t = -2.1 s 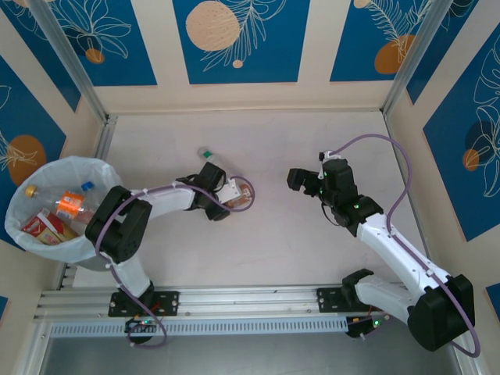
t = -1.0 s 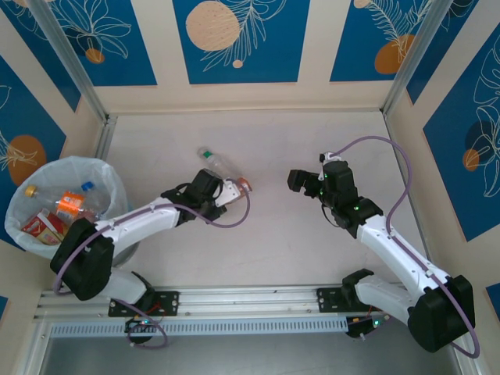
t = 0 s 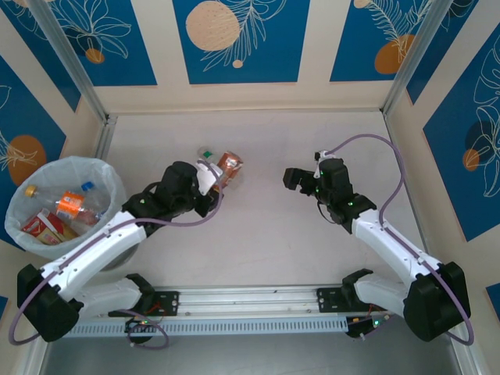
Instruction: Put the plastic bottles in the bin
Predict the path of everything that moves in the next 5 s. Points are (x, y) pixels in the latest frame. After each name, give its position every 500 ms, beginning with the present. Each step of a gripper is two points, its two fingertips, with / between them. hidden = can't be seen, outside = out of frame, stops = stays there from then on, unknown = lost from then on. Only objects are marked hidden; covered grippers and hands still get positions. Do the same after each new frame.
copper-orange drink can: (224, 172) (197, 160) (146, 148) (80, 161) (48, 188) (52, 195) (56, 202) (83, 192) (91, 190) stops
robot's left gripper: (210, 184)/(218, 190) (185, 178)/(195, 182) (139, 170)/(152, 169) (95, 184)/(105, 175) (77, 197)/(80, 185) (80, 206)/(82, 194) (86, 210)/(86, 198) (85, 212)/(87, 187) (87, 199)/(101, 165) (137, 155)/(167, 137) (188, 155)/(216, 144)

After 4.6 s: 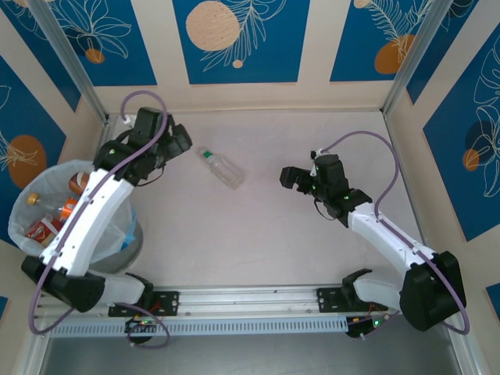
clear plastic bottle with green neck: (222, 168) (222, 168) (222, 168) (224, 165) (227, 162) (227, 157) (224, 153) (212, 147) (193, 146) (151, 146) (100, 152)
robot's left gripper: (147, 152)/(176, 136) (196, 157)/(222, 147) (211, 165)/(235, 153) (214, 172)/(236, 160) (220, 171)/(240, 166) (221, 165)/(237, 163) (217, 160)/(231, 159) (205, 153)/(219, 152) (185, 153)/(201, 154) (141, 155)/(159, 155) (85, 168)/(106, 162)
robot's right gripper: (287, 171)/(312, 177) (292, 179)/(317, 184) (284, 188)/(308, 186) (278, 196)/(302, 189) (278, 196)/(302, 188) (276, 199)/(299, 190) (275, 196)/(299, 187) (273, 187)/(297, 179) (267, 182)/(291, 175) (261, 176)/(285, 169) (257, 178)/(281, 170)

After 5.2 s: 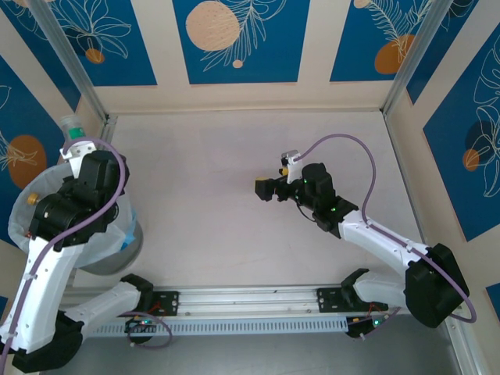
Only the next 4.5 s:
clear plastic bottle with green neck: (84, 156) (77, 176) (76, 188) (76, 197) (79, 200) stops
robot's left gripper: (74, 177)/(94, 169) (66, 195)/(84, 186) (58, 215)/(86, 196) (56, 209)/(88, 184) (113, 164)/(143, 150) (146, 159)/(178, 158) (147, 179)/(175, 182) (149, 179)/(176, 181) (141, 180)/(168, 178) (141, 180)/(168, 178)
robot's right gripper: (257, 178)/(281, 170) (257, 178)/(280, 171) (256, 179)/(279, 170) (253, 177)/(276, 168) (261, 170)/(286, 165) (293, 165)/(320, 167) (325, 173)/(351, 180) (322, 176)/(349, 179) (319, 178)/(344, 179) (319, 170)/(345, 171)

